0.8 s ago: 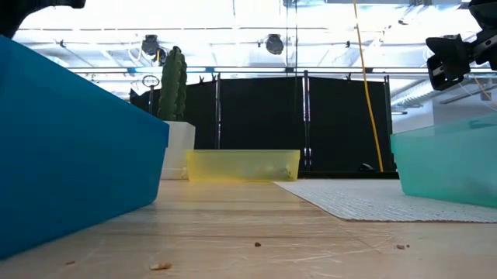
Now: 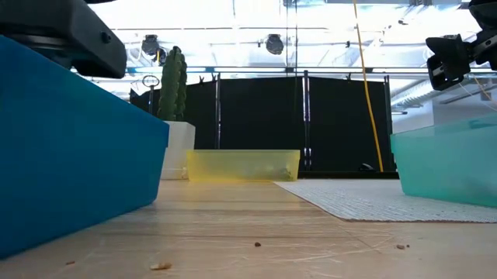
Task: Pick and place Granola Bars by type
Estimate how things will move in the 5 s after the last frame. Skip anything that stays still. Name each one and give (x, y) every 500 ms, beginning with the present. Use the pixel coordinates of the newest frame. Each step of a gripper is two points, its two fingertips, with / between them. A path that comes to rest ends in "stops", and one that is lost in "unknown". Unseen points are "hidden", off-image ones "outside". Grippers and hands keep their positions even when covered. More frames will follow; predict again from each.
left gripper: (54, 116)/(0, 116) (50, 124)/(0, 124) (70, 97)/(12, 93) (97, 54)/(27, 46) (93, 29)/(27, 0) outside (58, 94)/(24, 88) (74, 97)/(45, 88) (87, 97)/(63, 86) (102, 103)/(90, 83) (109, 99)/(98, 77)

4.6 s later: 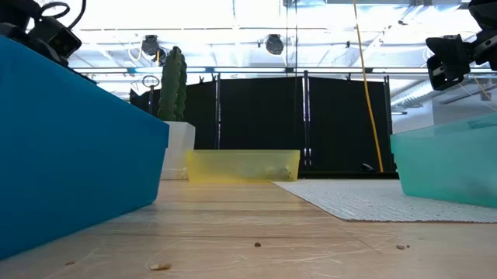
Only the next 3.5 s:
left gripper: (105, 105)/(96, 83) (109, 98)/(98, 75) (114, 91)/(99, 67) (119, 84)/(101, 59) (117, 87)/(97, 61) (114, 88)/(92, 61) (107, 84)/(77, 54) (102, 80)/(65, 49)

